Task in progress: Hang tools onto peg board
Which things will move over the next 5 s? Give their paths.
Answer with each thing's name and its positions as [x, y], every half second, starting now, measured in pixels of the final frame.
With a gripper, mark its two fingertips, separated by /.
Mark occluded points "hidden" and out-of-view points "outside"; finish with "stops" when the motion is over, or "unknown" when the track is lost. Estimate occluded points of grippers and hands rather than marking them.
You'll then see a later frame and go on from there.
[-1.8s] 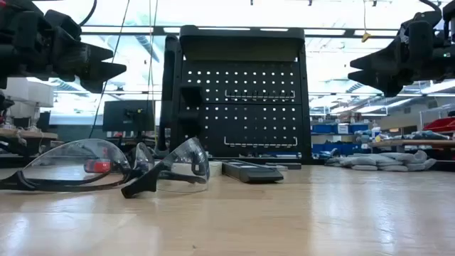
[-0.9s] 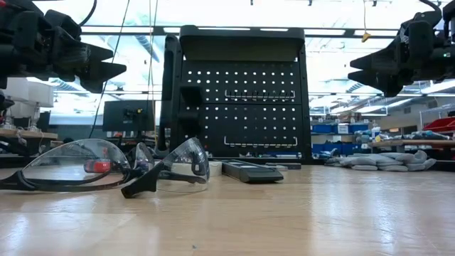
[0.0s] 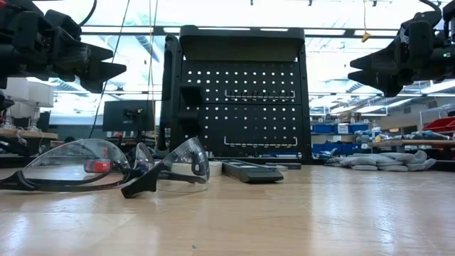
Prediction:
red-handled needle-nose pliers: [114, 166] [114, 166] [114, 166] [114, 166] [114, 166] [114, 166] [114, 166] [114, 166] [140, 155] [183, 135] [198, 102]
robot's left gripper: [126, 68]/[112, 55] [126, 68]/[112, 55] [126, 46]/[113, 27] [128, 49]/[120, 29] [132, 78]/[132, 64] [145, 92]/[141, 80] [126, 144]/[126, 140] [122, 171]/[118, 173] [123, 171]/[123, 172] [155, 137]/[156, 137] [183, 101]/[185, 100]
robot's right gripper: [350, 65]/[348, 76] [350, 62]/[348, 75] [351, 55]/[346, 76] [337, 73]/[334, 92] [295, 70]/[292, 83] [261, 93]/[259, 105] [257, 106]/[254, 113] [255, 105]/[251, 110] [249, 99]/[246, 102] [238, 86]/[241, 92] [222, 73]/[230, 84]

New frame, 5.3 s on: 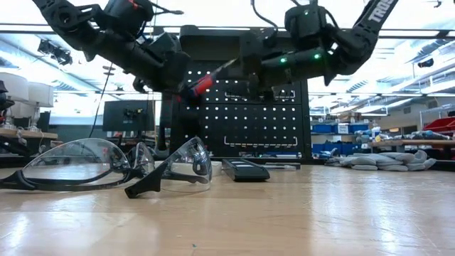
red-handled needle-nose pliers: [206, 82] [210, 75] [218, 51] [230, 44] [232, 11] [223, 1] hidden hidden [232, 20] stops
robot's left gripper: [190, 92]/[192, 91] [200, 79]/[202, 79] [209, 64]/[211, 63] [220, 49]/[222, 48] [216, 22]/[218, 20] [220, 7]/[222, 6] [227, 7]/[229, 6] [225, 17]/[227, 16] [220, 25]/[222, 24] [220, 23]/[222, 22] [217, 25]/[219, 24]
robot's right gripper: [215, 76]/[224, 89] [206, 62]/[215, 76] [211, 49]/[220, 63] [225, 38]/[232, 51] [240, 38]/[247, 50] [239, 37]/[246, 49] [240, 42]/[247, 54] [243, 51]/[250, 63] [244, 51]/[251, 64] [244, 37]/[251, 49] outside

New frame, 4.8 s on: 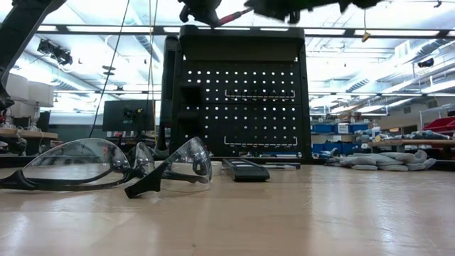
red-handled needle-nose pliers: [232, 17] [233, 18] [235, 10] [236, 6] [237, 2] [241, 1] [246, 1] [248, 1] [256, 1] stops
robot's left gripper: [218, 24]/[220, 23] [217, 23]/[218, 23] [218, 14]/[219, 15] [223, 2]/[225, 3] outside outside outside outside outside outside outside
robot's right gripper: [245, 3]/[254, 10] outside outside outside outside outside outside outside outside outside outside

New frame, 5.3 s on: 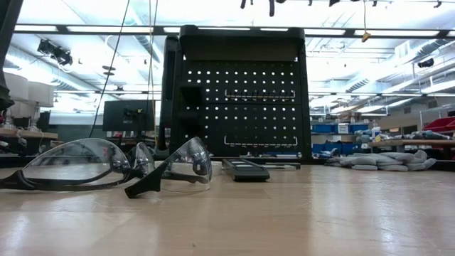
red-handled needle-nose pliers: [258, 1] [254, 6] [249, 13] [246, 20] [244, 25] [243, 30] stops
robot's left gripper: outside outside outside outside outside/[224, 5] [228, 1]/[230, 10] [227, 5]/[228, 10] [228, 12]/[228, 17] [230, 12]/[230, 17] [233, 7]/[232, 17] [236, 14]/[236, 16]
robot's right gripper: outside outside [243, 4]/[245, 1] [241, 17]/[242, 13] [240, 20]/[242, 17] stops

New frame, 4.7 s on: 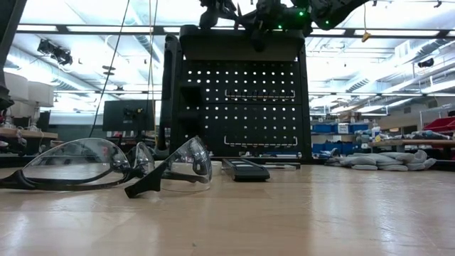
red-handled needle-nose pliers: [243, 30] [240, 33] [236, 36] [232, 38] [235, 40] [237, 41] stops
robot's left gripper: [236, 9]/[235, 17] [236, 14]/[236, 15] [233, 15]/[233, 17] [228, 19]/[228, 21] [235, 22]/[236, 25] [236, 21]/[237, 27] [235, 10]/[237, 16] [225, 4]/[227, 9] [223, 17]/[223, 18] [230, 25]/[230, 25] [229, 24]/[229, 24]
robot's right gripper: [240, 20]/[241, 17] [240, 20]/[241, 17] [238, 22]/[241, 12] [243, 14]/[247, 4] outside outside [258, 1]/outside [245, 10]/[250, 6] [245, 15]/[247, 14] stops

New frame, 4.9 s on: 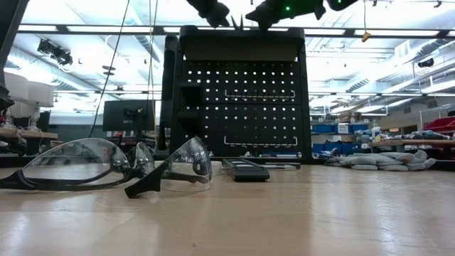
red-handled needle-nose pliers: [240, 42] [240, 42] [243, 42] [246, 43] [248, 43] stops
robot's left gripper: [229, 24]/[229, 24] [230, 23]/[230, 23] [231, 21]/[231, 21] [238, 23]/[238, 23] [240, 20]/[240, 20] [236, 17]/[236, 17] outside [222, 27]/[222, 27] [204, 86]/[205, 86] [195, 134]/[197, 131] [182, 147]/[183, 146]
robot's right gripper: [246, 16]/[246, 16] [241, 23]/[242, 23] [243, 20]/[243, 20] [239, 19]/[240, 19] [244, 23]/[245, 23] [249, 17]/[250, 17] [254, 5]/[254, 5] [253, 29]/[254, 29] [256, 62]/[257, 63] [261, 77]/[261, 77] [263, 84]/[263, 84]

